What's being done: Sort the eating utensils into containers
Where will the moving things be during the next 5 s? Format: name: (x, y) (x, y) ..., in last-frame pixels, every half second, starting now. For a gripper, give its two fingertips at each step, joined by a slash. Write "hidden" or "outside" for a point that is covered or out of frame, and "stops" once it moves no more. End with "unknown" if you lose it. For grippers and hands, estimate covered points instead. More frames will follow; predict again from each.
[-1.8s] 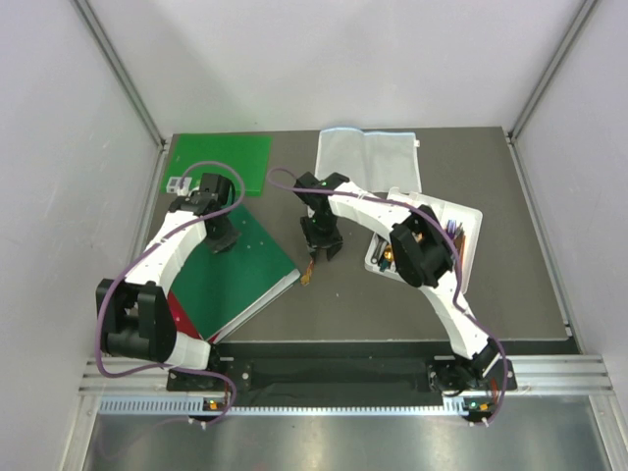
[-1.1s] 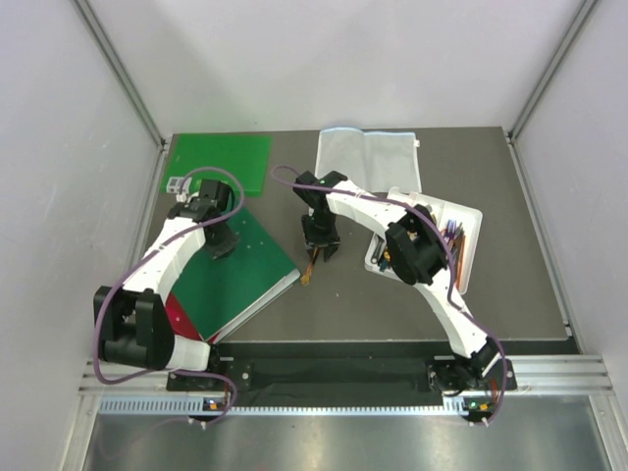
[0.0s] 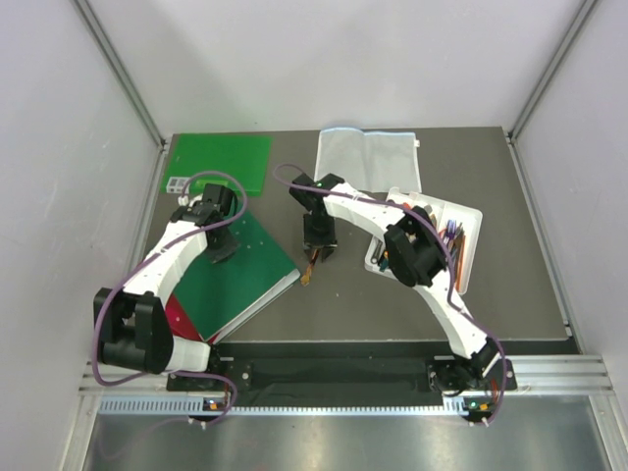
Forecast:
robot's right gripper: (312, 262)/(322, 262) (316, 263)/(323, 263) (323, 262)/(333, 260) (328, 258)/(339, 256) (308, 260)/(320, 258) (305, 270)/(319, 266) (313, 272)/(325, 270) (319, 274)/(324, 273) (325, 275)/(325, 275) (322, 273)/(331, 271) (318, 271)/(327, 268)

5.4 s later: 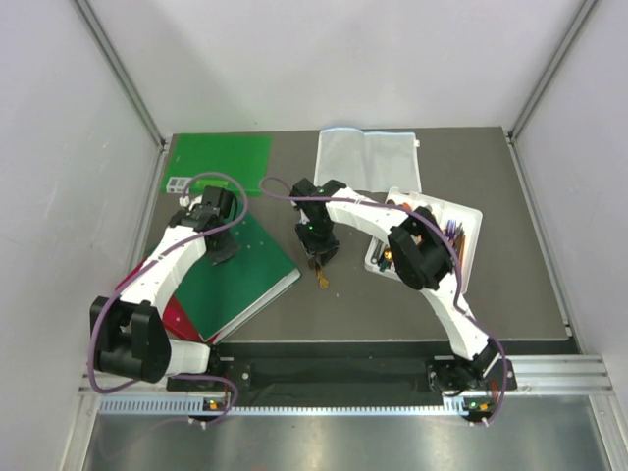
iridescent knife with gold handle: (313, 253) (312, 252) (311, 251) (310, 251) (309, 250) (307, 244) (312, 242) (324, 244) (333, 244) (338, 235) (350, 229)
robot's right gripper: (312, 268)/(322, 265) (319, 274)/(327, 270) (323, 274)/(327, 271) (324, 274)/(327, 272) (324, 273)/(327, 271) (321, 264)/(325, 262) (325, 260)/(329, 258) (338, 263)/(342, 261) (346, 262)/(349, 259) (350, 252)/(354, 250) (359, 240)/(363, 239)

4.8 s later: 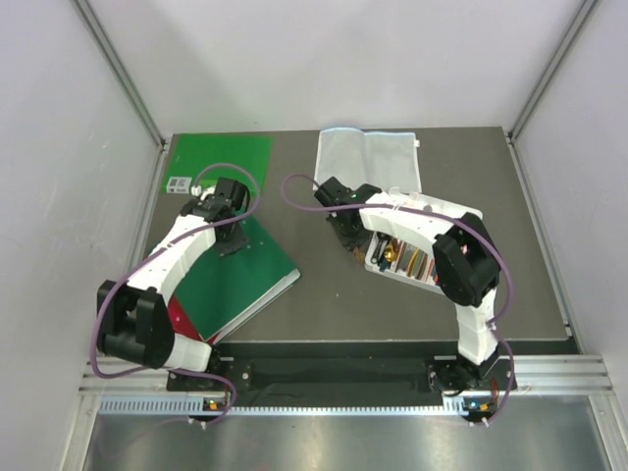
iridescent knife with gold handle: (341, 229) (370, 229) (375, 236) (379, 240) (379, 239) (381, 237) (382, 230) (395, 223) (413, 231) (418, 239) (420, 241)
robot's left gripper: (234, 251)/(234, 251) (237, 253)/(237, 253) (241, 254)/(241, 254) (242, 255)/(242, 255) (243, 256)/(243, 256) (243, 256)/(243, 256) (244, 257)/(244, 257) (246, 251)/(246, 251) (248, 247)/(248, 247) stops
robot's right gripper: (354, 247)/(358, 245) (379, 241)/(383, 240) (418, 256)/(419, 256) (389, 246)/(408, 240) (376, 240)/(393, 234) (381, 243)/(382, 242) (381, 239)/(383, 238) (396, 226)/(398, 225) (410, 235)/(412, 235) (423, 250)/(425, 251) (416, 241)/(426, 243)

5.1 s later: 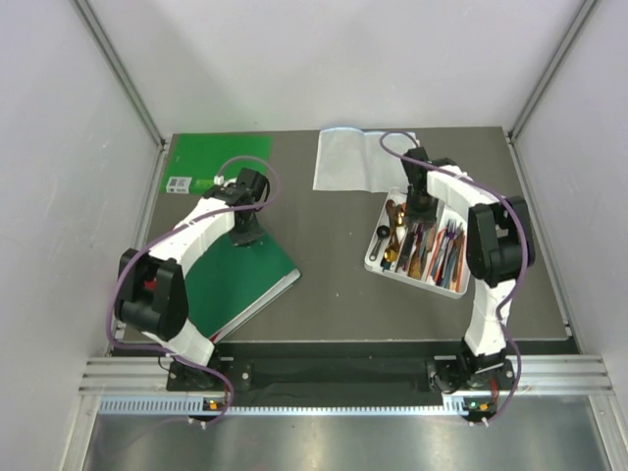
iridescent knife with gold handle: (420, 241) (420, 241) (420, 241) (420, 241) (420, 241) (420, 241) (420, 241) (407, 245) (385, 248) (372, 247) (363, 245)
white cutlery tray with utensils: (424, 242) (424, 242) (424, 242) (424, 242) (424, 242) (424, 242) (424, 242) (410, 245) (390, 246) (379, 244) (369, 243)
robot's left gripper: (247, 244)/(247, 244) (247, 244)/(247, 244) (247, 244)/(247, 244) (247, 244)/(247, 244) (247, 244)/(247, 244) (247, 244)/(247, 244) (247, 244)/(247, 244) (248, 243)/(248, 243) (248, 236)/(249, 236) (252, 215)/(254, 214) (251, 215)/(253, 214)
robot's right gripper: (413, 229)/(423, 231) (414, 221)/(424, 222) (407, 194)/(417, 196) (404, 201)/(413, 203) (408, 192)/(419, 195) (409, 202)/(420, 204) (414, 208)/(414, 208) (392, 211)/(392, 211) (363, 217)/(364, 217) (349, 216)/(350, 216) (340, 213)/(341, 213)

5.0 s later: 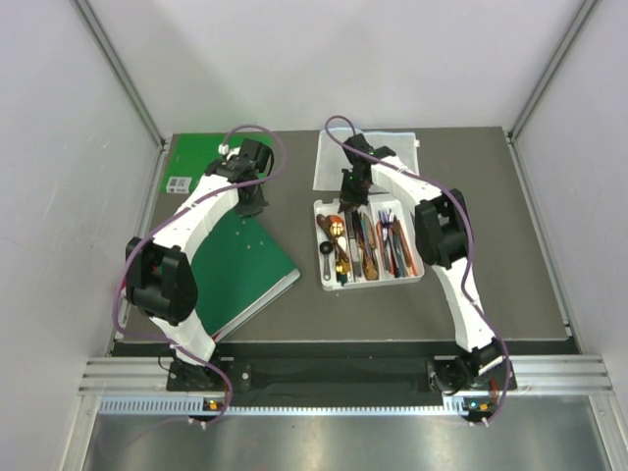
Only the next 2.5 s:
iridescent knife with gold handle: (362, 244) (350, 239) stops
white cutlery tray with utensils: (368, 243) (353, 237) stops
robot's left gripper: (251, 215)/(252, 214) (249, 217)/(250, 217) (252, 218)/(253, 217) (276, 195)/(278, 194) (299, 196)/(302, 195) (301, 193)/(304, 192)
robot's right gripper: (340, 213)/(340, 213) (330, 206)/(333, 207) (334, 214)/(343, 217) (392, 195)/(401, 196) (427, 186)/(435, 189) (417, 174)/(424, 178)

